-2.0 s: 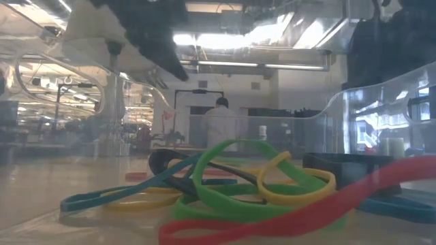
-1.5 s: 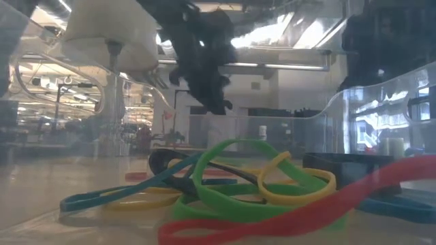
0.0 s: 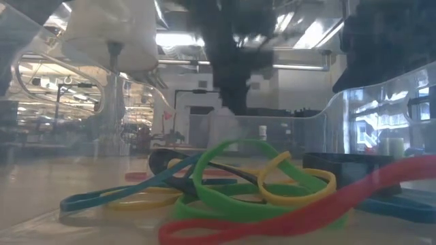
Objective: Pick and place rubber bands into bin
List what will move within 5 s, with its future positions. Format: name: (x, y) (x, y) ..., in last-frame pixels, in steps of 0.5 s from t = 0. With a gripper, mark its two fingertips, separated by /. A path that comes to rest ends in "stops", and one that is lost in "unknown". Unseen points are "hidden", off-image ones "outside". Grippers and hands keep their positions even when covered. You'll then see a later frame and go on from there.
green rubber band: (233, 155) (238, 43) (179, 15) (137, 39) (155, 86) (136, 153) (95, 216) (95, 219) stops
robot's left gripper: (246, 123)/(246, 123) (250, 10)/(250, 10) outside (143, 32)/(142, 32) (174, 31)/(152, 2) outside (158, 34)/(158, 34) (118, 86)/(118, 86) (111, 102)/(111, 102) (113, 98)/(113, 98) (114, 97)/(114, 97)
robot's right gripper: (334, 87)/(334, 88) (340, 89)/(340, 90) (340, 89)/(340, 90) (343, 90)/(342, 91) (345, 93)/(345, 94) (345, 93)/(344, 94) (344, 92)/(343, 93) (319, 72)/(319, 74) (300, 79)/(301, 85) (313, 131)/(308, 131) (308, 162)/(303, 160)

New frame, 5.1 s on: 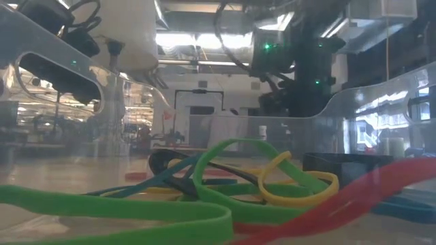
yellow rubber band: hidden hidden hidden hidden (290, 167) (303, 158) (307, 152) (293, 185) stops
robot's left gripper: (113, 97)/(113, 97) (111, 96)/(111, 96) (108, 87)/(108, 87) (99, 91)/(99, 91) (94, 94)/(94, 93) (94, 94)/(94, 94) (95, 94)/(95, 94) (98, 90)/(98, 90) (124, 82)/(124, 82) (155, 87)/(155, 87) (204, 94)/(204, 94)
robot's right gripper: (312, 170)/(307, 168) (331, 156)/(331, 156) outside outside (317, 130)/(317, 130) (297, 100)/(319, 112) (322, 64)/(339, 85) (310, 53)/(312, 57) (360, 94)/(360, 94) (389, 107)/(388, 107) (403, 136)/(402, 137)

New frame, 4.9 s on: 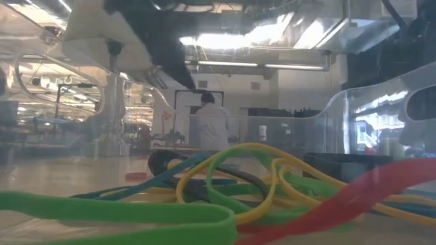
red rubber band: hidden hidden hidden hidden hidden (204, 122) (221, 78) (251, 48) (292, 32) (290, 85) (287, 138)
robot's left gripper: (195, 90)/(195, 90) (192, 124)/(193, 125) (179, 131)/(181, 132) (184, 150)/(185, 152) (189, 159)/(189, 159) (200, 110)/(200, 110) (227, 56)/(227, 56) outside outside (237, 127)/(238, 126) (248, 72)/(255, 52)
robot's right gripper: (404, 138)/(403, 139) (368, 123)/(368, 124) (347, 122)/(347, 123) (336, 122)/(337, 122) (335, 120)/(336, 121) (344, 124)/(344, 125) (407, 131)/(406, 132) (433, 134)/(432, 135) (433, 137)/(433, 138) outside/(435, 142) outside/(435, 143)

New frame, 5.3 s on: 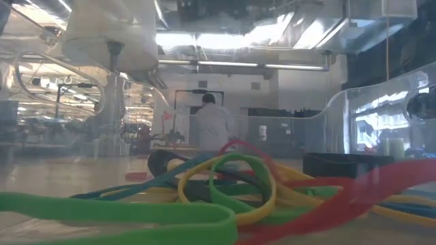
blue rubber band: (230, 167) (230, 167) (230, 167) (230, 167) (230, 167) (230, 167) (230, 167) (243, 106) (259, 30) (253, 45) (241, 83)
robot's left gripper: (244, 15)/outside (230, 41)/(230, 41) (182, 98)/(182, 98) (144, 110)/(144, 110) (144, 107)/(144, 107) (145, 104)/(145, 104) (154, 91)/(154, 91) (152, 89)/(152, 89) stops
robot's right gripper: outside/(435, 143) (435, 140)/(435, 140) (380, 116)/(380, 116) (330, 95)/(330, 95) (241, 92)/(242, 93) (217, 147)/(220, 146) (222, 171)/(224, 169) (235, 135)/(235, 135) (239, 7)/(239, 7) outside (233, 131)/(235, 132)

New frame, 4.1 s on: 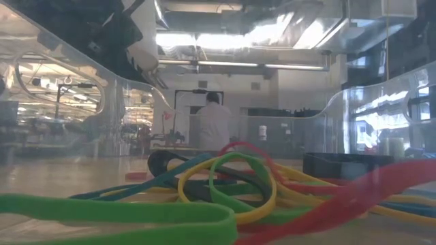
blue rubber band: (262, 15) (250, 53) (238, 90) (226, 128) (241, 162) (244, 171) stops
robot's left gripper: (152, 89)/(152, 89) (152, 89)/(152, 89) (152, 89)/(152, 88) (151, 89)/(151, 89) (152, 89)/(151, 89) (151, 88)/(151, 88) (156, 75)/(156, 75) (208, 62)/(208, 62) (208, 81)/(208, 81) (192, 106)/(193, 105) (167, 146)/(168, 147)
robot's right gripper: outside (223, 44)/(223, 44) (232, 131)/(237, 132) (228, 67)/(257, 85) (255, 47)/(275, 68) (242, 37)/(246, 40) (293, 24)/(293, 24) (401, 45)/(401, 45) (435, 102)/(435, 103) (429, 107)/(429, 107) (395, 106)/(395, 107)

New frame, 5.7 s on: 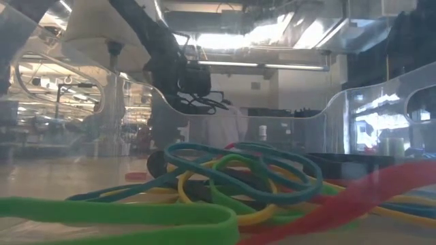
red rubber band: hidden hidden (232, 77) (320, 35) (188, 63) (143, 141) (128, 161) (124, 162) stops
robot's left gripper: (162, 161)/(163, 161) (186, 114)/(186, 114) (221, 34)/(221, 34) outside outside (189, 99)/(189, 99) (193, 129)/(189, 127) (189, 79)/(181, 57) (175, 63)/(174, 63) (134, 93)/(134, 93) (126, 91)/(126, 91)
robot's right gripper: (402, 107)/(402, 107) (426, 95)/(426, 95) outside outside outside outside outside outside (370, 69)/(370, 70) (376, 116)/(376, 116) (399, 150)/(408, 147)

